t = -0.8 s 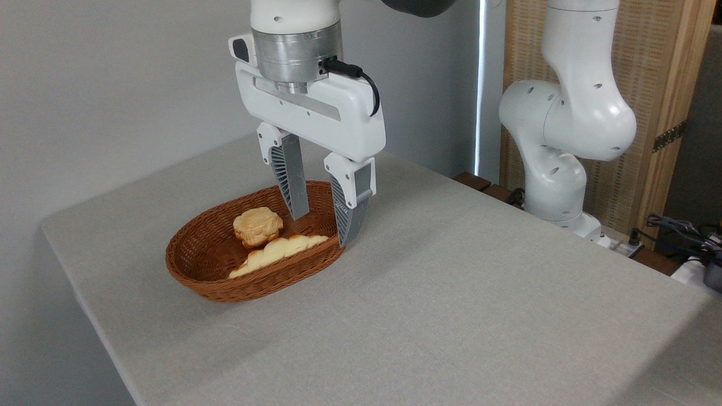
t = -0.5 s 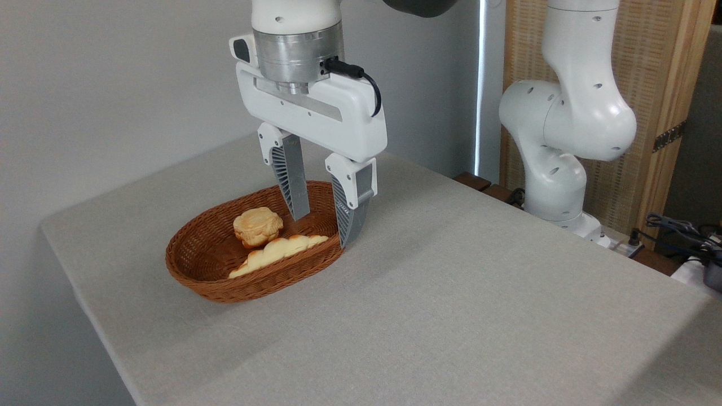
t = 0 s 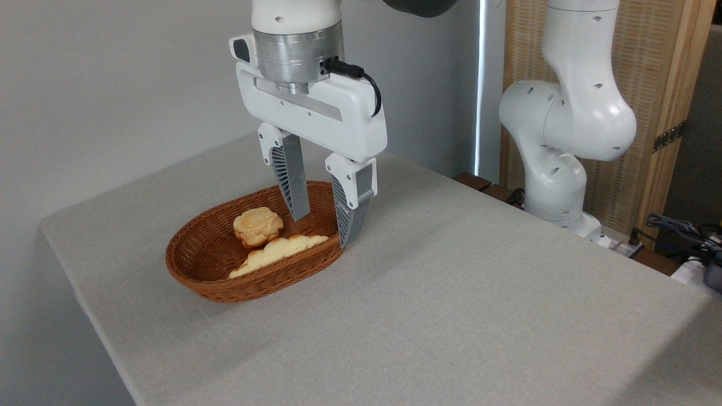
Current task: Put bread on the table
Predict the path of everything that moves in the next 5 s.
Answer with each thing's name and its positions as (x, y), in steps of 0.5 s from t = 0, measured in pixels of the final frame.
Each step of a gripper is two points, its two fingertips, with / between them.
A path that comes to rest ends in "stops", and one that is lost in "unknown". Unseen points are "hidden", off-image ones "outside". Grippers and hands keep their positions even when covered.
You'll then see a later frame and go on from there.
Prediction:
long golden bread: (279, 258) (279, 258) (279, 258) (279, 258) (279, 258) (278, 256) (276, 253) (275, 252) (271, 251) (272, 244) (281, 246)
robot gripper: (300, 219)/(344, 247) (300, 219)/(344, 247) (285, 223)/(315, 250) (269, 227)/(286, 253) (265, 235)/(276, 261) (268, 244)/(278, 263) (270, 248)/(276, 257) (270, 250)/(275, 258) (266, 248)/(271, 255) (265, 240)/(271, 246) (270, 229)/(283, 238)

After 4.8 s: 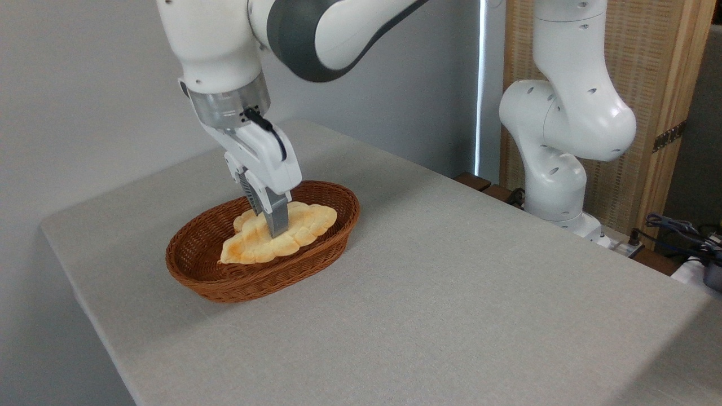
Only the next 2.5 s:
long golden bread: (278, 233) (286, 264) (295, 295) (292, 309) (280, 312) (271, 314)
robot gripper: (270, 231)/(278, 237) (271, 225)/(290, 240) (272, 219)/(303, 243) (272, 217)/(309, 246) stops

